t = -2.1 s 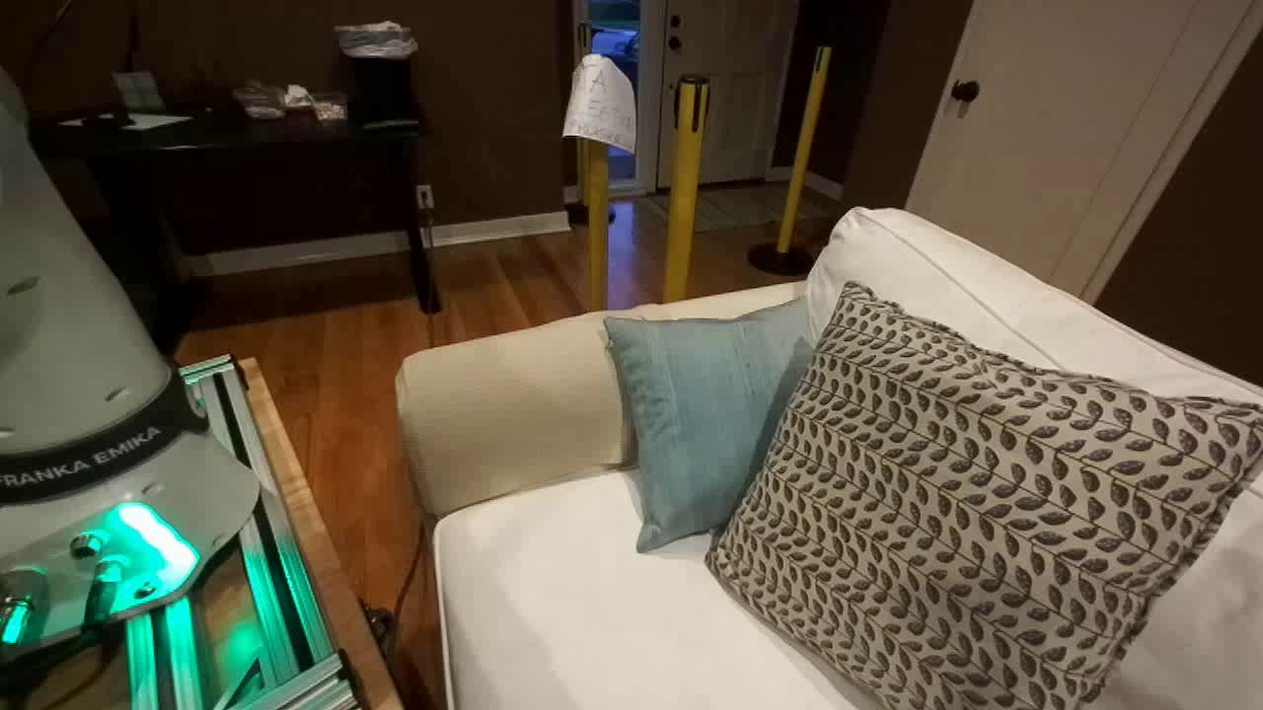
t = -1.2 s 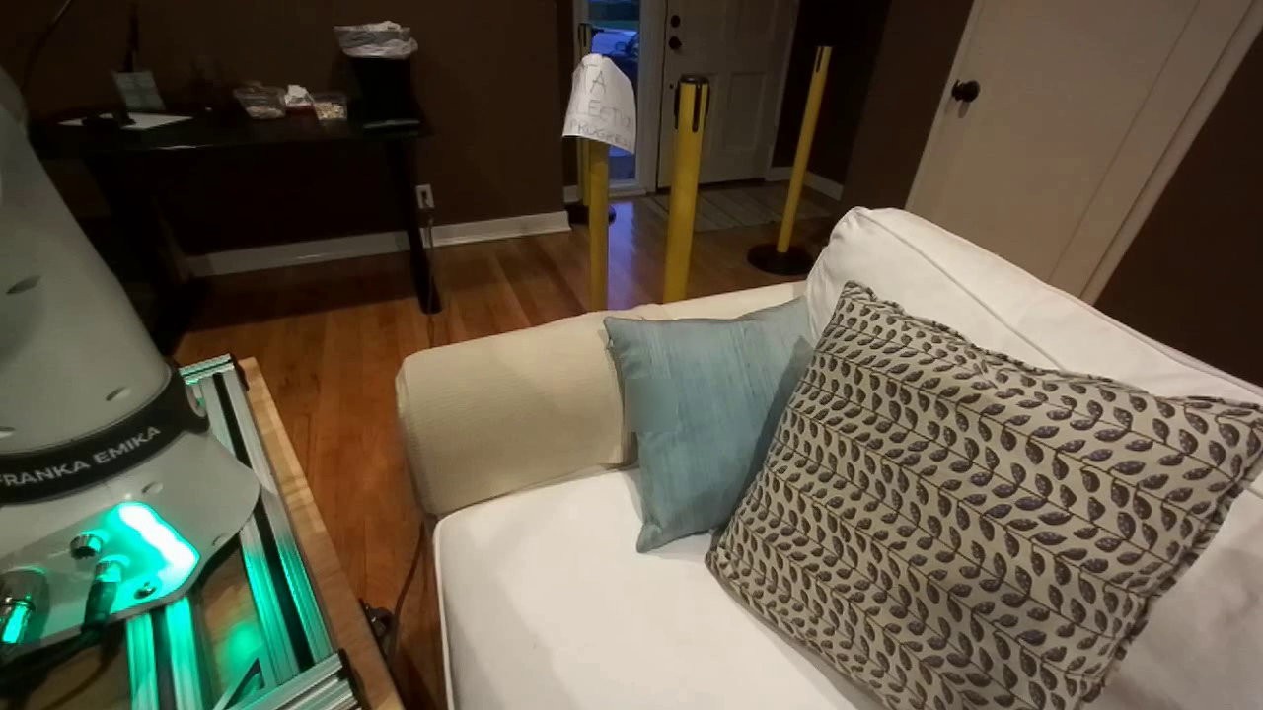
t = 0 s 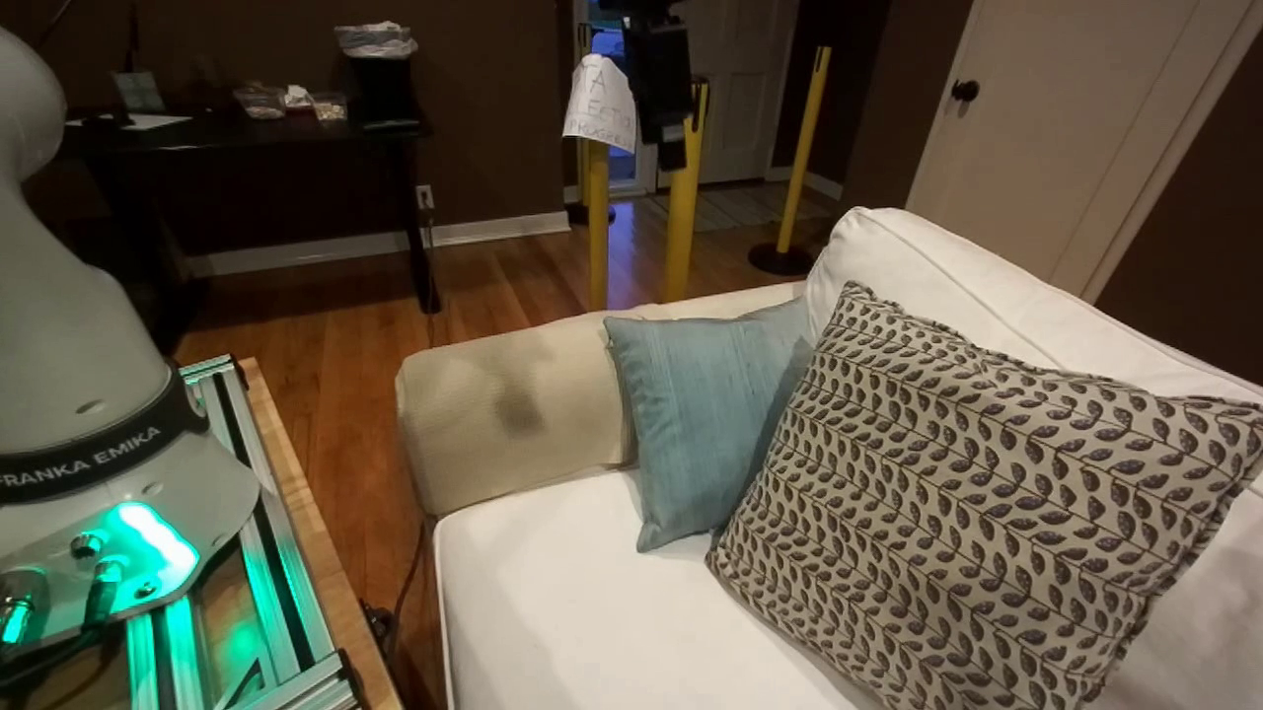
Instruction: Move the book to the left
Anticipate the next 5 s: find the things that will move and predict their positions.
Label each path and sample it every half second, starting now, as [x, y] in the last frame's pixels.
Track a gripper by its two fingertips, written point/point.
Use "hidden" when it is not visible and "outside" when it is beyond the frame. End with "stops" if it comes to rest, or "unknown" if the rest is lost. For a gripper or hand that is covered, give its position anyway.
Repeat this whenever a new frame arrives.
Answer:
gripper: [677, 169]/[656, 146] [736, 340]/[714, 296] [700, 523]/[689, 451] [707, 523]/[695, 451] [828, 667]/[815, 566] outside outside outside outside outside outside

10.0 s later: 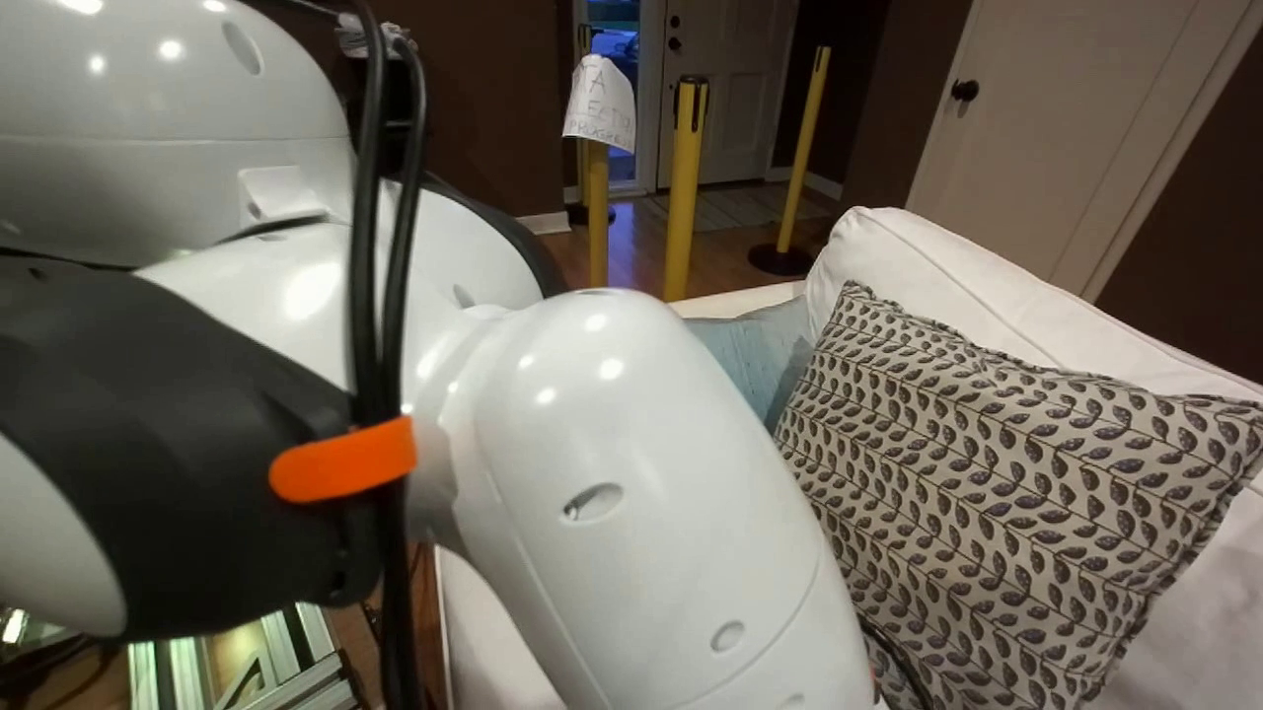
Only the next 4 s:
small paperback book: hidden hidden hidden hidden [782, 688] [742, 674] stops
gripper: outside outside outside outside [740, 687]/[723, 660] [691, 672]/[659, 609] outside/[666, 635] [656, 684]/[626, 572] [646, 594]/[615, 494]

